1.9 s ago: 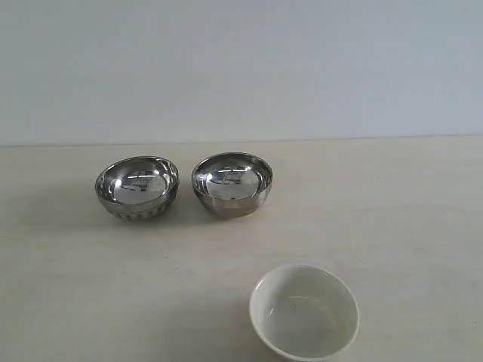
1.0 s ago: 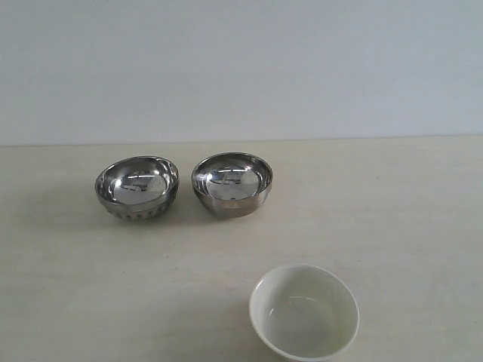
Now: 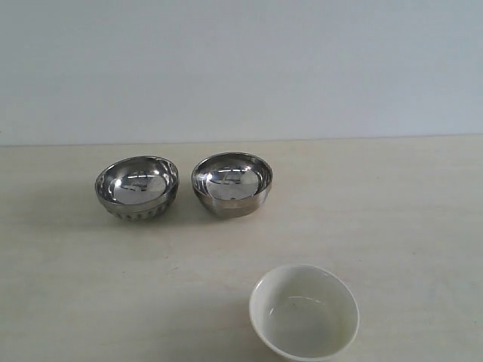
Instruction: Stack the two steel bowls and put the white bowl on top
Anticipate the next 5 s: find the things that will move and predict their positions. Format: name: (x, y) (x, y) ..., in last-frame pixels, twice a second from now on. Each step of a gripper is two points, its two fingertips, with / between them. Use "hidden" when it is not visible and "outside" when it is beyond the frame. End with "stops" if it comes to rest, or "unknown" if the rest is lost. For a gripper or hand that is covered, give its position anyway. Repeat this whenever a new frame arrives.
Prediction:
smooth steel bowl: (232, 185) (232, 185) (232, 185) (232, 185) (232, 185) (220, 184) (212, 175) (206, 159) (131, 222) (81, 272) (134, 273)
robot's left gripper: outside (154, 115)/(172, 115) (225, 163)/(256, 174) (241, 186)/(271, 201) (244, 197)/(270, 214) (250, 205)/(254, 208) (246, 188)/(249, 191) (243, 162)/(247, 165) (165, 174)/(169, 178) (111, 315)/(115, 320) (149, 317)/(153, 322)

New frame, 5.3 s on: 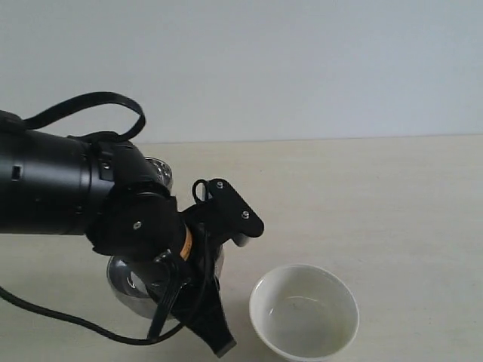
smooth steel bowl: (165, 273) (173, 281) (180, 281) (183, 279) (183, 275) stops
robot's left gripper: (201, 300)/(204, 305) (206, 315)/(209, 320) (213, 317)/(216, 322) (211, 292)/(227, 322) (190, 290)/(205, 324) (185, 205)/(208, 236) outside/(38, 131) (38, 150)/(75, 153) (80, 165)/(110, 164) (75, 188)/(104, 187) (86, 203)/(114, 202)

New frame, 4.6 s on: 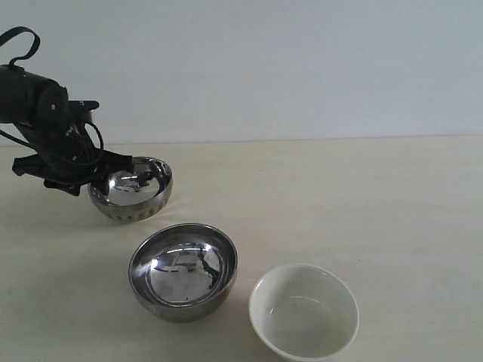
dimpled steel bowl: (131, 189) (131, 189) (137, 194) (127, 182) (116, 170) (132, 175) (166, 191) (192, 208) (192, 231) (187, 245) (181, 254)
robot's left gripper: (80, 192)/(109, 192) (87, 204)/(115, 203) (102, 197)/(107, 197) (98, 186)/(101, 186) (80, 163)/(83, 163) (89, 152)/(92, 152) (111, 182)/(114, 181) (159, 197)/(162, 196) (158, 226)/(161, 226) (146, 237)/(149, 237) (146, 237)/(150, 237)

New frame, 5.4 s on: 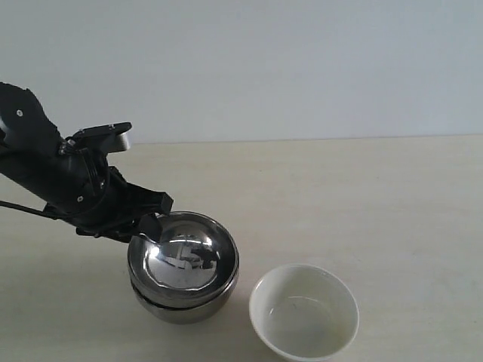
smooth steel bowl: (184, 275) (184, 275) (184, 275) (184, 275) (184, 275) (184, 275) (184, 275) (184, 275) (179, 276) (172, 279) (168, 281)
dimpled steel bowl: (183, 263) (183, 263) (183, 264) (183, 266) (183, 266) (183, 266) (183, 266) (183, 266) (178, 268) (172, 270) (167, 272)
robot's left gripper: (134, 237)/(163, 237) (142, 225)/(147, 225) (140, 240)/(143, 240) (141, 240)/(143, 240) (131, 208)/(145, 210) (161, 227)/(191, 240) (221, 188)/(255, 213) (268, 208)/(298, 238) (262, 242)/(289, 273) (268, 273)/(293, 307) (280, 286)/(286, 293)

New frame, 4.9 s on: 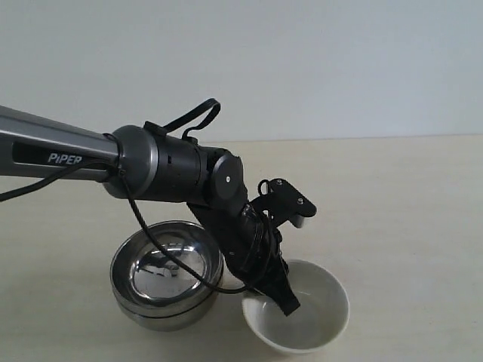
white ceramic bowl: (296, 307) (314, 296) (315, 220) (267, 199) (203, 227) (174, 243) (169, 252) (168, 252) (170, 267) stops
robot's left gripper: (274, 285)/(285, 301) (299, 271)/(301, 273) (313, 200)/(316, 202) (203, 170)/(206, 171) (165, 214)/(168, 215) (135, 245)/(137, 245) (142, 249)/(145, 249) (144, 246)/(146, 246) (128, 246)/(163, 245) (108, 237)/(128, 237) (97, 261)/(100, 261)

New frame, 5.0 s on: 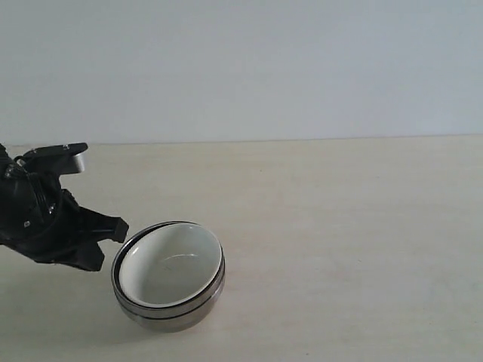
smooth steel bowl: (169, 282) (180, 280) (186, 280) stops
dimpled steel bowl: (168, 273) (180, 271) (185, 271) stops
white ceramic bowl: (170, 267) (182, 266) (187, 265) stops
robot's left gripper: (97, 261)/(100, 261) (110, 290)/(112, 290) (127, 280)/(130, 280) (95, 262)/(98, 261) (23, 248)/(25, 248) outside outside outside outside outside outside

